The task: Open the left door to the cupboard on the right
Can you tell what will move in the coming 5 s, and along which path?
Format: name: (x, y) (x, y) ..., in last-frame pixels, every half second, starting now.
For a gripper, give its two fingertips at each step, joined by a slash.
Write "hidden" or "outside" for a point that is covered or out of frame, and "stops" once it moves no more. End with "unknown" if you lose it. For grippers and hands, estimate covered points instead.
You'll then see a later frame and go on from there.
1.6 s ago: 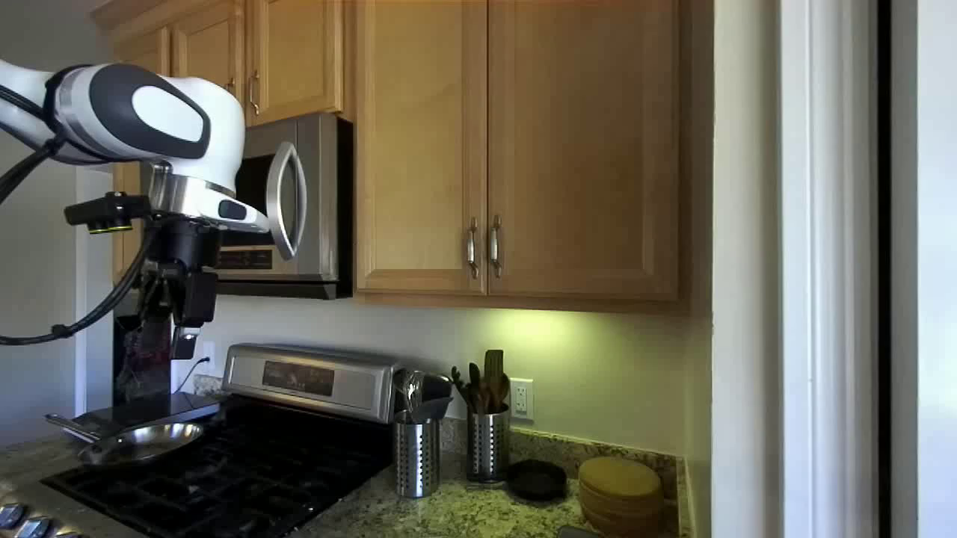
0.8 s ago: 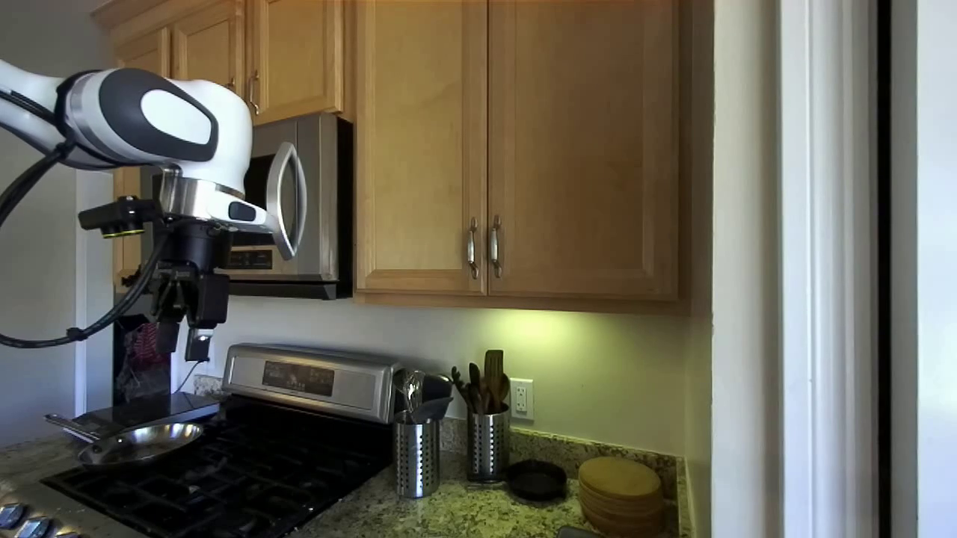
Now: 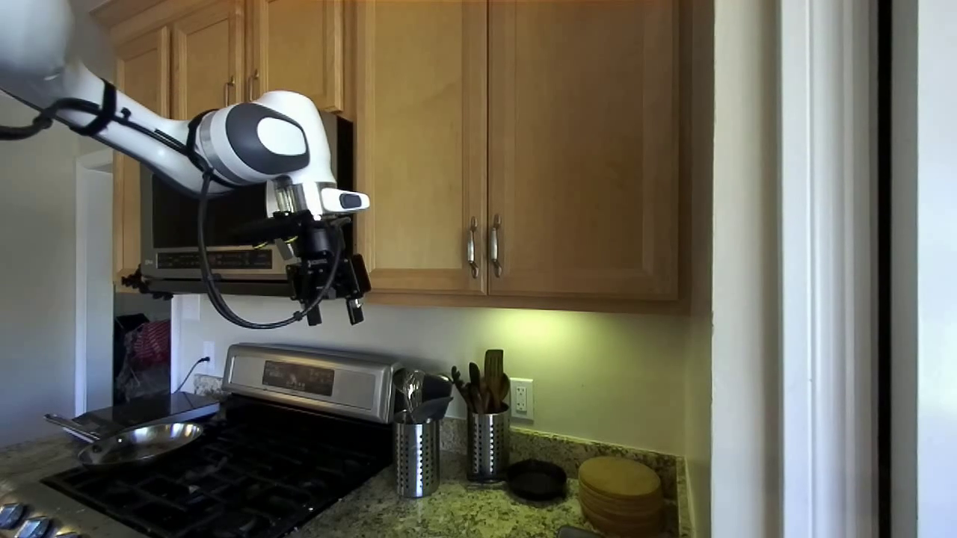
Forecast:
wooden cupboard door: (422, 145) (422, 145) (422, 145) (422, 145) (422, 145) (422, 145) (422, 145) (422, 145) (421, 145) (412, 145) (392, 147)
gripper: (357, 323)/(318, 326) (360, 323)/(321, 326) (392, 315)/(354, 320) (453, 290)/(417, 297) (477, 269)/(443, 275) (480, 259)/(452, 261) (476, 253)/(453, 254) (477, 252)/(470, 252) (476, 252)/(470, 252) (456, 249)/(450, 250) (410, 247)/(404, 248)

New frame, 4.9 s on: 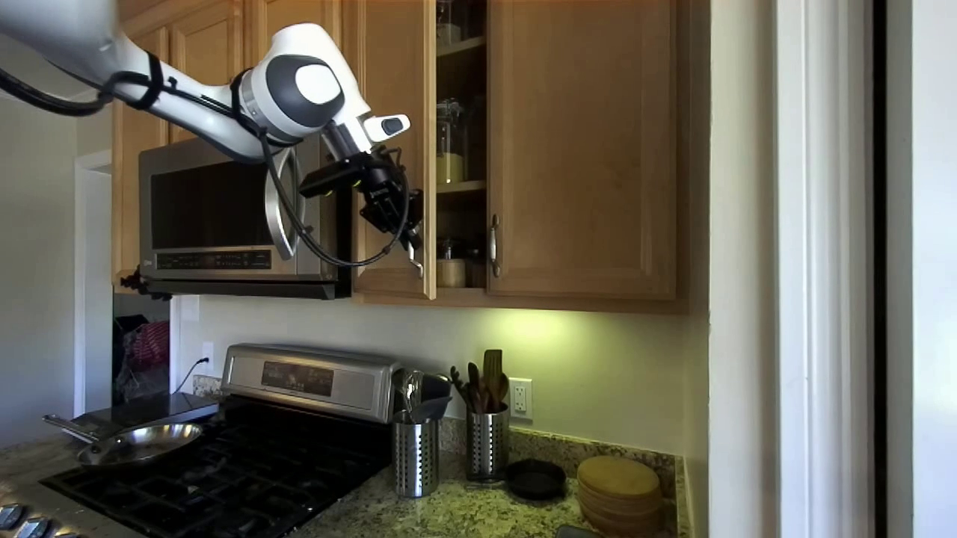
wooden cupboard door: (396, 146) (365, 147) (333, 148) (310, 148) (320, 148) (321, 148) (320, 148) (320, 148) (319, 148) (316, 148) (301, 148)
gripper: (418, 247)/(411, 248) (334, 244)/(327, 246) (250, 243)/(222, 251) (246, 265)/(196, 266) (228, 316)/(181, 306) (220, 327)/(187, 317) (303, 322)/(270, 323) (385, 313)/(352, 314) (391, 294)/(355, 293) (368, 284)/(328, 280) (344, 267)/(301, 264)

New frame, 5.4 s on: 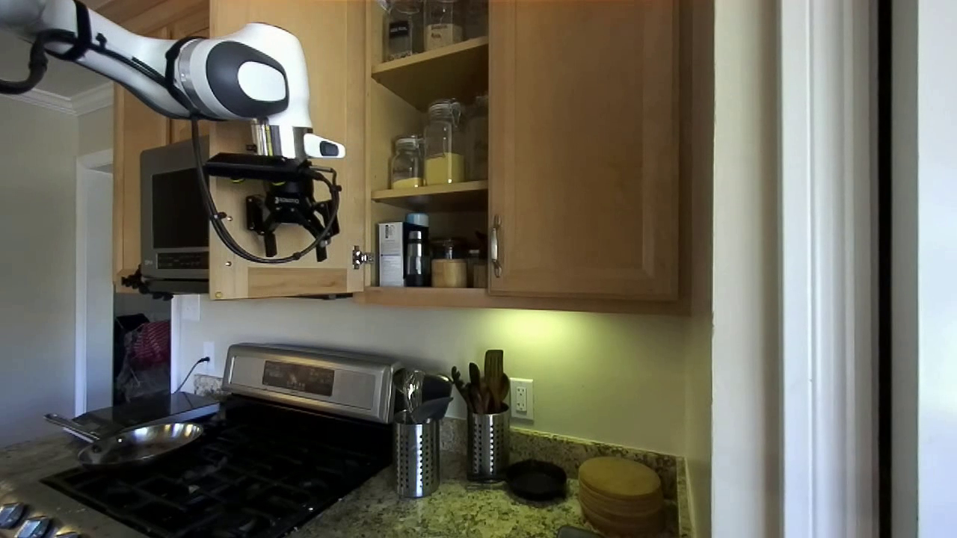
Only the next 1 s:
gripper: (322, 261)/(276, 257) (341, 284)/(298, 283) (351, 365)/(317, 370)

